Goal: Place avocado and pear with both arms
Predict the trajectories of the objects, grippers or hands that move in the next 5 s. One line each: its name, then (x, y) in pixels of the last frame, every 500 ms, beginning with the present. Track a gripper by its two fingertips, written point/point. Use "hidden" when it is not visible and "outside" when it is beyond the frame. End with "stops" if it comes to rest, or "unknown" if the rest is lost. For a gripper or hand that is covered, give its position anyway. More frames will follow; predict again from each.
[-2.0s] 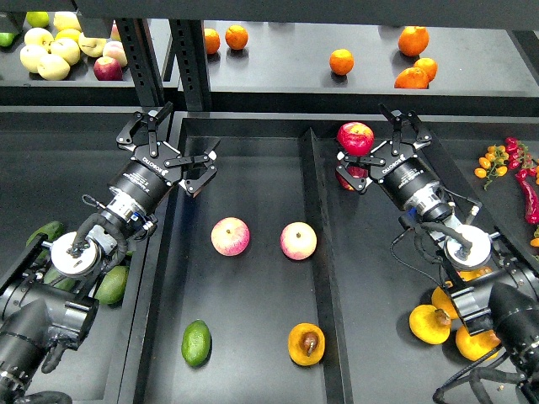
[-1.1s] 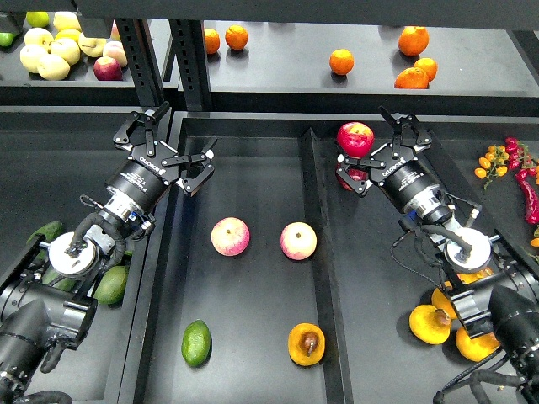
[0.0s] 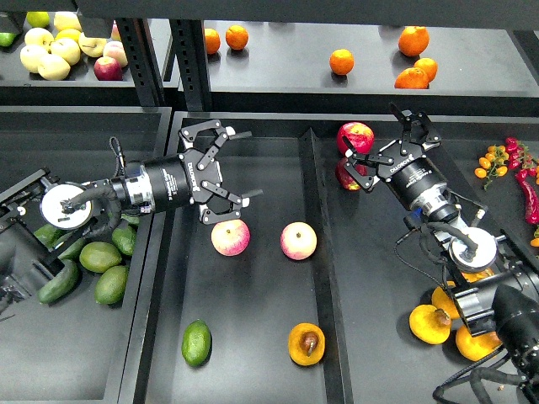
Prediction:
green avocado: (196, 343) (196, 343) (196, 343) (196, 343) (196, 344) (197, 346) (197, 347) (195, 339) (194, 291) (152, 271) (121, 283)
robot's left gripper: (255, 155)/(258, 207) (262, 254)/(235, 296) (234, 331)/(195, 356) (222, 331)/(183, 352) (212, 337)/(172, 356) (218, 342)/(179, 361) (210, 340)/(185, 351) (202, 328)/(181, 336) (208, 284)/(186, 292) (116, 253)/(94, 265) (109, 279)/(85, 295)
robot's right gripper: (397, 114)/(354, 141) (406, 114)/(362, 139) (407, 108)/(363, 134) (407, 112)/(363, 137) (407, 115)/(363, 140) (406, 118)/(363, 143) (406, 119)/(362, 144) (405, 121)/(362, 146) (405, 126)/(362, 151) stops

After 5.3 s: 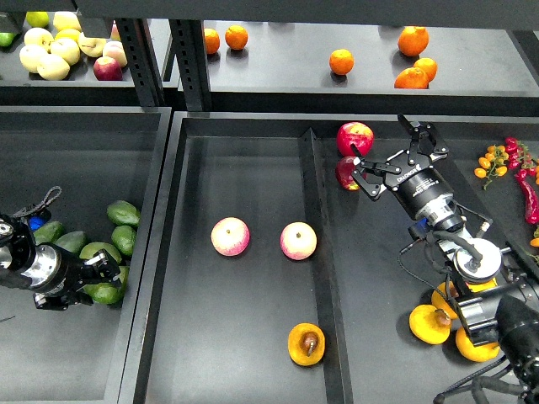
green avocado: (99, 291) (103, 314) stops
robot's left gripper: (110, 278)/(78, 299) (119, 255)/(83, 286) (210, 195)/(196, 236) (238, 150)/(251, 197) (175, 128)/(210, 165) (165, 125)/(203, 159) (165, 127)/(204, 161) (166, 130)/(204, 164) (168, 135)/(206, 169) (171, 136)/(208, 171) (174, 138)/(210, 172)
robot's right gripper: (405, 125)/(362, 150) (405, 124)/(362, 149) (400, 125)/(358, 151) (400, 127)/(358, 152) (384, 124)/(344, 154) (376, 140)/(365, 187) (325, 229)/(341, 272) (326, 274)/(352, 312) (315, 299)/(342, 336) (312, 312)/(336, 347) (307, 315)/(328, 345)

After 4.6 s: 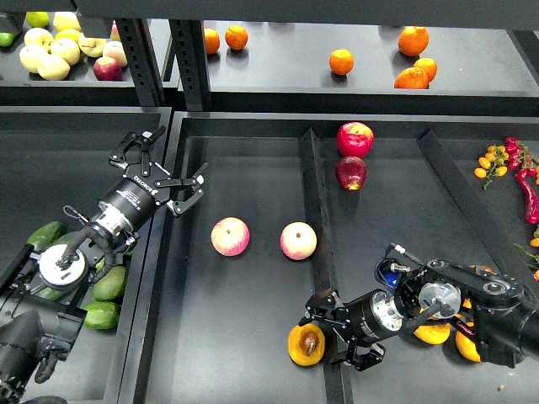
yellow pear: (306, 344) (305, 344) (303, 343) (300, 335) (306, 312) (327, 269) (361, 281) (379, 298) stops
robot's left gripper: (171, 137)/(208, 171) (174, 138)/(211, 172) (176, 139)/(212, 174) (176, 140)/(212, 175) (176, 146)/(212, 180) stops
robot's right gripper: (310, 313)/(334, 346) (308, 317)/(326, 343) (311, 319)/(321, 336) (313, 320)/(318, 329) (312, 300)/(316, 308) (350, 253)/(352, 262) (381, 268)/(384, 277) (396, 278)/(403, 299) (399, 252)/(408, 288) (415, 189)/(403, 232) (369, 157)/(335, 187)

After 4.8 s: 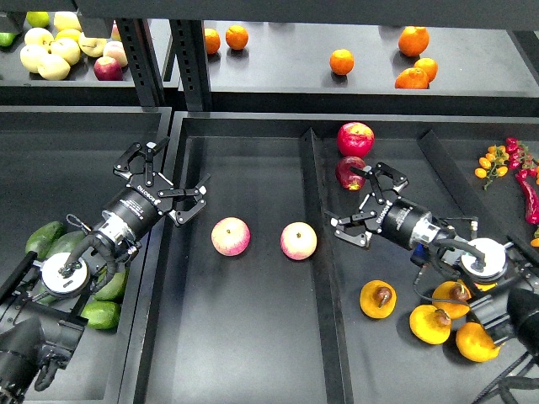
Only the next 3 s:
robot's left gripper: (175, 147)/(211, 181) (176, 145)/(212, 179) (174, 138)/(210, 172) (170, 134)/(208, 167) stops
robot's right gripper: (370, 179)/(346, 217) (394, 151)/(356, 176) (402, 152)/(364, 177) (410, 148)/(370, 172) stops

